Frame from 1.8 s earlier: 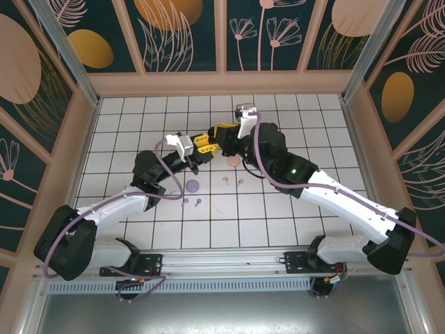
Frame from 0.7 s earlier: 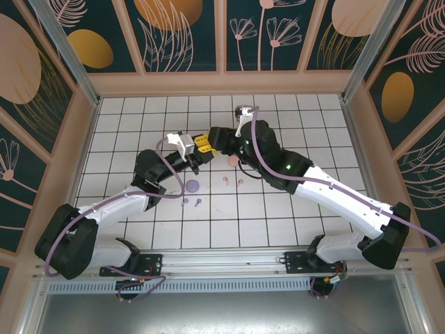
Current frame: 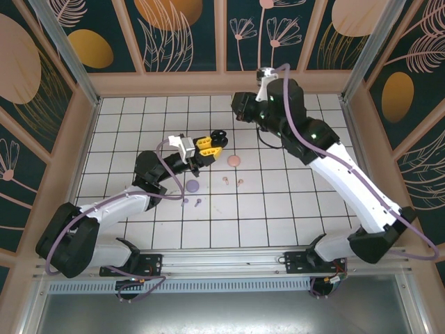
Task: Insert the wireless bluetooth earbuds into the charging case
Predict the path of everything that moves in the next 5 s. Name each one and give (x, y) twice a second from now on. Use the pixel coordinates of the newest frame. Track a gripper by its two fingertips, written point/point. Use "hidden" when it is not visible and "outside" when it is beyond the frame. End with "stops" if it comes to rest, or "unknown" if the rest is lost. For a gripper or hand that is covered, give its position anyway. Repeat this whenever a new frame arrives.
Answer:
black charging case: (219, 138) (222, 141) (226, 148) (223, 140) (220, 133) (222, 141) (220, 143) stops
robot's left gripper: (218, 143)/(220, 147) (220, 145)/(222, 149) (224, 149)/(226, 153) (220, 142)/(222, 145) (219, 136)/(221, 137) (221, 143)/(224, 142) (218, 145)/(225, 142) (203, 138)/(216, 135) (186, 121)/(206, 119) (160, 123)/(183, 114) (135, 130)/(155, 116)
robot's right gripper: (234, 98)/(237, 98) (218, 123)/(218, 123) (227, 137)/(227, 137) (251, 154)/(260, 157) (252, 169)/(264, 173) (251, 169)/(263, 172) (250, 164)/(264, 167) (250, 164)/(266, 167) (242, 169)/(259, 172) (216, 174)/(233, 177) (196, 178)/(213, 181)

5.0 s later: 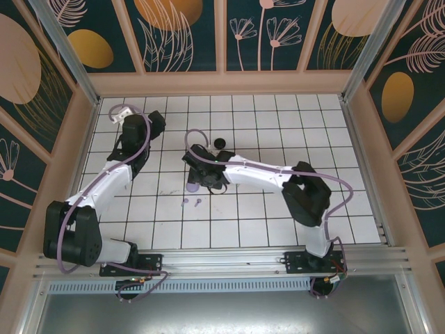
purple charging case: (193, 186) (193, 186) (193, 186) (193, 186) (197, 182) (207, 171) (217, 160) (220, 151) (217, 147) (214, 145) (214, 145)
robot's left gripper: (135, 130)/(155, 116) (129, 132)/(146, 116) (131, 137)/(147, 119) (130, 141)/(143, 121) (127, 141)/(139, 121) (127, 143)/(141, 124) (148, 148)/(161, 137) (184, 151)/(192, 149) (201, 152)/(207, 153) (205, 149)/(211, 149) (207, 146)/(211, 146)
robot's right gripper: (196, 178)/(212, 181) (186, 179)/(203, 181) (185, 182)/(202, 183) (187, 183)/(201, 184) (188, 183)/(198, 184) (190, 182)/(200, 183) (211, 158)/(221, 161) (219, 142)/(228, 147) (215, 139)/(223, 146) (212, 137)/(219, 144) (209, 139)/(216, 146)

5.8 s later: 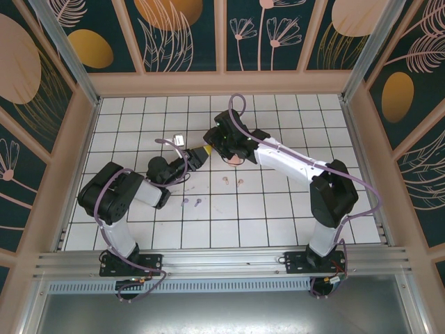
purple charging case: (213, 145) (213, 145) (214, 145) (215, 145) (222, 149) (225, 151) stops
robot's left gripper: (207, 147)/(210, 147) (208, 147)/(209, 147) (208, 147)/(209, 147) (211, 147)/(212, 147) (219, 150)/(220, 151) (221, 153)/(222, 153) stops
robot's right gripper: (208, 139)/(216, 146) (208, 139)/(216, 146) (209, 139)/(216, 145) (216, 131)/(229, 144) (241, 142)/(257, 146) (231, 150)/(245, 148) (228, 153)/(241, 151) (236, 147)/(248, 147) (240, 149)/(247, 149) (234, 152)/(239, 152) (232, 151)/(236, 151)

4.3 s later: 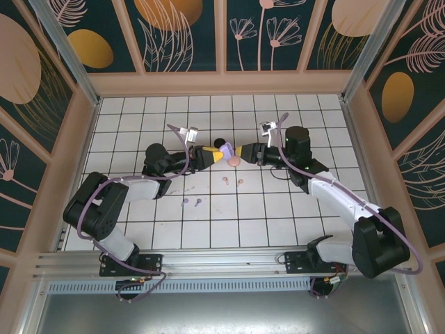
purple charging case: (226, 151) (226, 150) (226, 151) (227, 149) (232, 147) (240, 149) (240, 153) (233, 157) (229, 158) stops
robot's left gripper: (222, 153)/(222, 154) (222, 152)/(222, 153) (222, 153)/(222, 154) (222, 152)/(222, 152) (219, 147)/(223, 153) (221, 135)/(229, 145) (224, 152)/(227, 159) (227, 153)/(229, 159) (227, 158)/(228, 163) (228, 160)/(228, 164) (228, 162)/(228, 164)
robot's right gripper: (237, 150)/(242, 150) (233, 153)/(237, 153) (231, 150)/(234, 150) (232, 149)/(232, 149) (240, 148)/(240, 148) (251, 147)/(251, 147) (249, 151)/(250, 151) (239, 155)/(240, 155) (237, 155)/(237, 155) stops

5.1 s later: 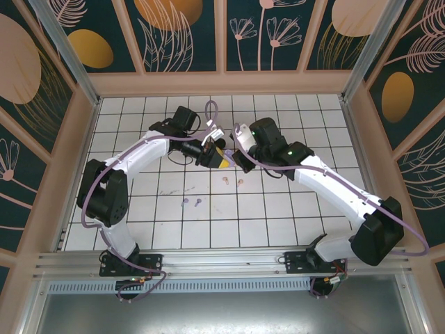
purple charging case: (228, 158) (213, 142) (199, 126) (180, 114) (159, 107) (155, 110) (152, 110) (152, 110) (152, 110) (153, 110) (156, 112)
robot's left gripper: (228, 162)/(228, 164) (226, 157)/(227, 160) (205, 135)/(208, 137) (175, 113)/(179, 114) (160, 110)/(164, 110) (156, 113)/(160, 113) (155, 113)/(159, 112) (155, 114)/(159, 113) (155, 113)/(159, 113) (157, 114)/(160, 113) (159, 115)/(163, 115)
robot's right gripper: (235, 155)/(236, 154) (243, 148)/(256, 140) (235, 171)/(248, 169) (203, 182)/(214, 183) (182, 189)/(191, 191) (181, 196)/(189, 198) (181, 199)/(190, 201) (184, 200)/(189, 200) (189, 198)/(193, 198) (189, 198)/(194, 197) (192, 196)/(195, 195)

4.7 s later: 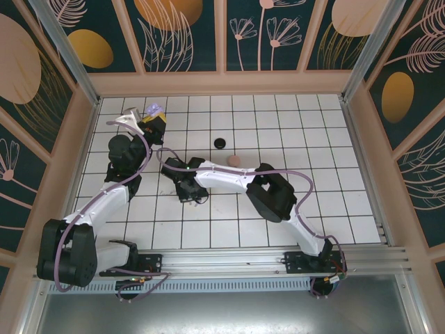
purple charging case: (154, 110) (158, 114) (163, 119) (179, 126) (197, 134) (210, 139) stops
robot's left gripper: (157, 114)/(161, 114) (159, 113)/(163, 113) (163, 117)/(167, 119) (187, 139)/(190, 143) (205, 140)/(207, 144) (211, 142)/(213, 147) stops
robot's right gripper: (190, 198)/(193, 197) (194, 189)/(197, 188) (214, 155)/(217, 155) (232, 129)/(236, 130) (222, 127)/(226, 125) (218, 134)/(221, 132) (212, 136)/(215, 134) (210, 137)/(213, 135) (211, 137)/(214, 135) (208, 140)/(211, 138) (203, 145)/(214, 136)

